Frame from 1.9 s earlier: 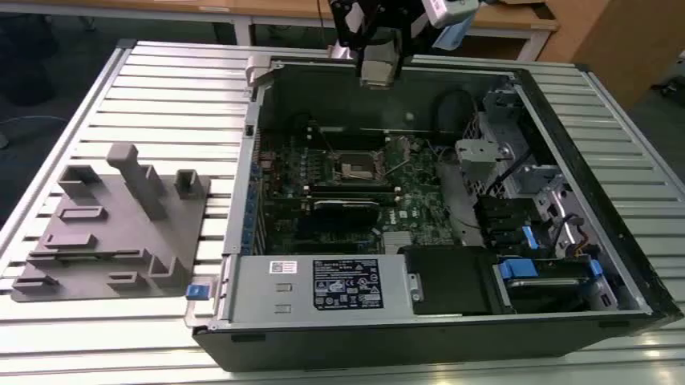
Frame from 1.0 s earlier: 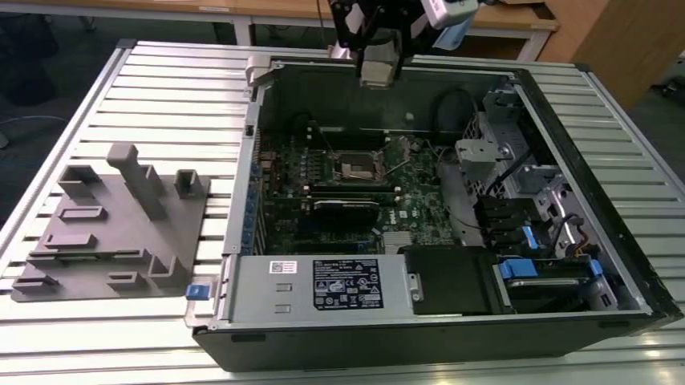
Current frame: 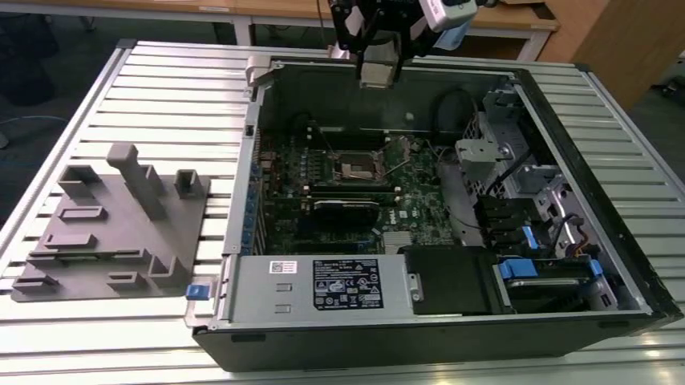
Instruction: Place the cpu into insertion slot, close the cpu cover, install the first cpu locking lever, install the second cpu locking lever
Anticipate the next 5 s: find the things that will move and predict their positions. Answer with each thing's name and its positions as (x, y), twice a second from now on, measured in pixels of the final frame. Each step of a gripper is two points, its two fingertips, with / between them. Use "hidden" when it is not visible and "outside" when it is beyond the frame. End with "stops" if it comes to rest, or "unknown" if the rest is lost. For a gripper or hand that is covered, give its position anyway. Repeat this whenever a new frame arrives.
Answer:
silver cpu chip: (376, 75) (376, 76) (376, 77) (375, 79) (374, 84) (373, 88) (373, 90) (371, 92) stops
gripper: (393, 77)/(361, 74) (393, 77)/(361, 74) (392, 79)/(360, 77) (392, 80)/(360, 78) (391, 84)/(359, 82) (390, 89)/(359, 87) (389, 91)/(358, 89) (388, 93)/(357, 91) stops

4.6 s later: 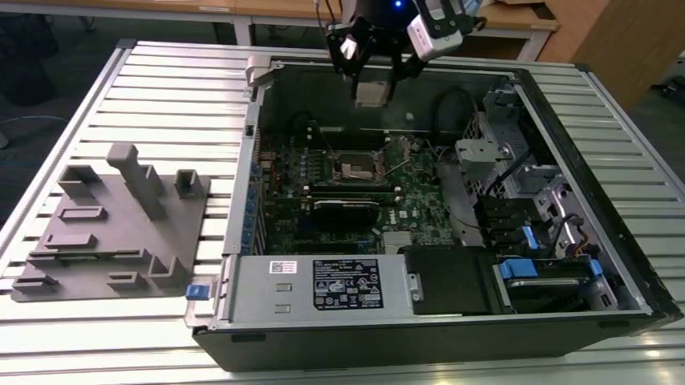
silver cpu chip: (370, 94) (369, 96) (368, 98) (367, 99) (366, 101) (366, 102) (366, 104) (365, 105) (365, 106) stops
gripper: (387, 95)/(356, 94) (387, 96)/(356, 95) (387, 97)/(356, 96) (386, 99)/(356, 98) (383, 102)/(352, 101) (382, 103)/(352, 102) (382, 105)/(352, 104) (381, 106)/(351, 105) stops

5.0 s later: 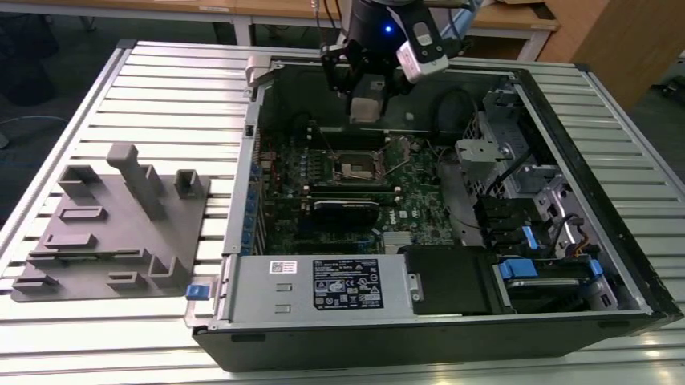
silver cpu chip: (365, 110) (365, 111) (364, 113) (364, 114) (364, 114) (363, 116) (362, 117) (361, 119) (359, 121) stops
gripper: (380, 111)/(350, 109) (380, 112)/(350, 111) (379, 114)/(350, 112) (379, 114)/(350, 113) (379, 115)/(349, 114) (378, 116)/(349, 115) (377, 118)/(348, 117) (376, 120)/(347, 119) stops

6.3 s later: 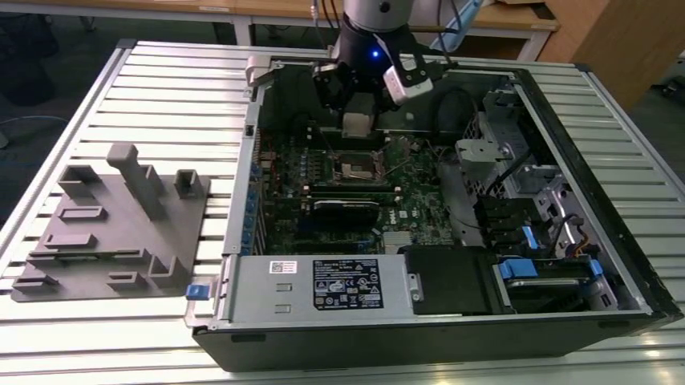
silver cpu chip: (356, 125) (354, 128) (352, 131) (350, 134) (350, 137) (350, 140) (351, 143) (351, 146) (352, 148) stops
gripper: (371, 125)/(343, 124) (369, 127)/(340, 126) (366, 131)/(338, 130) (365, 134)/(337, 133) (365, 135)/(337, 134) (365, 138)/(337, 138) (365, 143)/(337, 142) (365, 146)/(337, 146) (367, 148)/(339, 148) stops

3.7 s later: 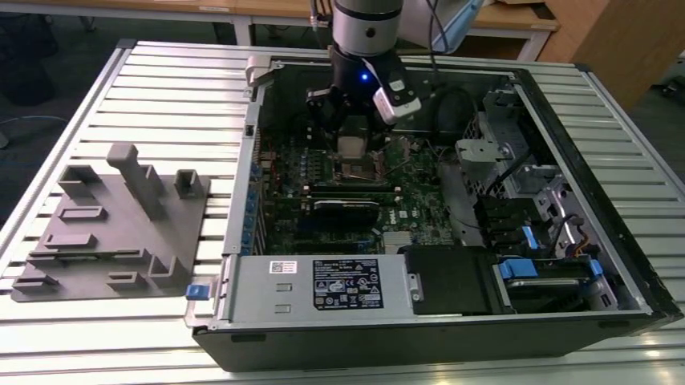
silver cpu chip: (351, 148) (353, 149) (354, 150) (358, 151) (362, 151) (364, 152) (363, 154) (362, 156) stops
gripper: (366, 147)/(338, 147) (367, 149)/(339, 149) (368, 150)/(340, 150) (372, 150)/(345, 151) (377, 151)/(350, 151) (377, 151)/(350, 151) (377, 152)/(350, 153) (376, 156)/(349, 156) stops

